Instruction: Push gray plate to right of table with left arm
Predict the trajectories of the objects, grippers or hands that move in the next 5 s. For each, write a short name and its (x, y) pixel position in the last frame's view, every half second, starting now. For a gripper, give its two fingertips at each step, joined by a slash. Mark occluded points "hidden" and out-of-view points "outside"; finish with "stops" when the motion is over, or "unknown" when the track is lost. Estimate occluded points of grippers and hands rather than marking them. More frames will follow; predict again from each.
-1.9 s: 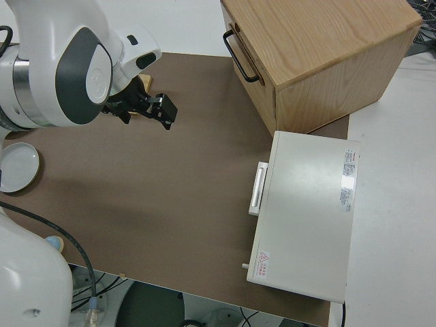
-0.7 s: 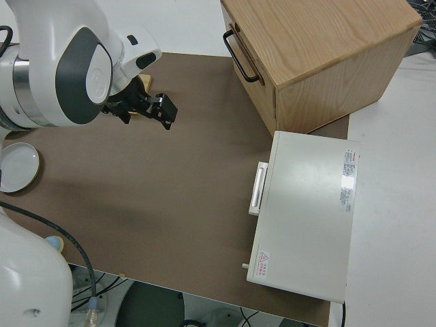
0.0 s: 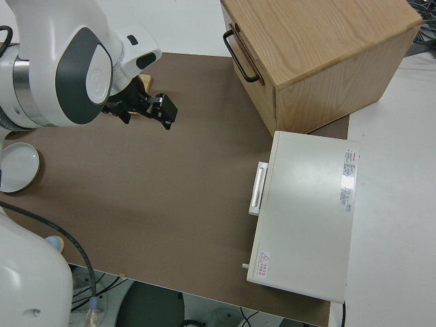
gray plate: (16, 168) (16, 168) (16, 168) (16, 168) (16, 168) (16, 168) (16, 168) (17, 168) (18, 167) (23, 168) (37, 172)
left gripper: outside outside outside outside outside outside outside outside outside (10, 171)/(8, 173) (20, 175)/(18, 177)

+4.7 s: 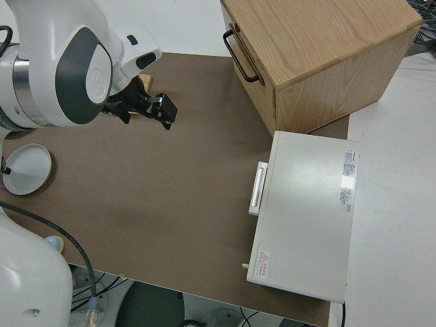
gray plate: (27, 169) (46, 175) (66, 180) (85, 186) (105, 191) (124, 196) (129, 195) stops
left gripper: (10, 171)/(8, 173) (29, 179)/(27, 181) (47, 186)/(45, 188) (66, 193)/(64, 195) (85, 199)/(83, 201) (104, 205)/(102, 207) (111, 203)/(102, 207) outside outside outside outside

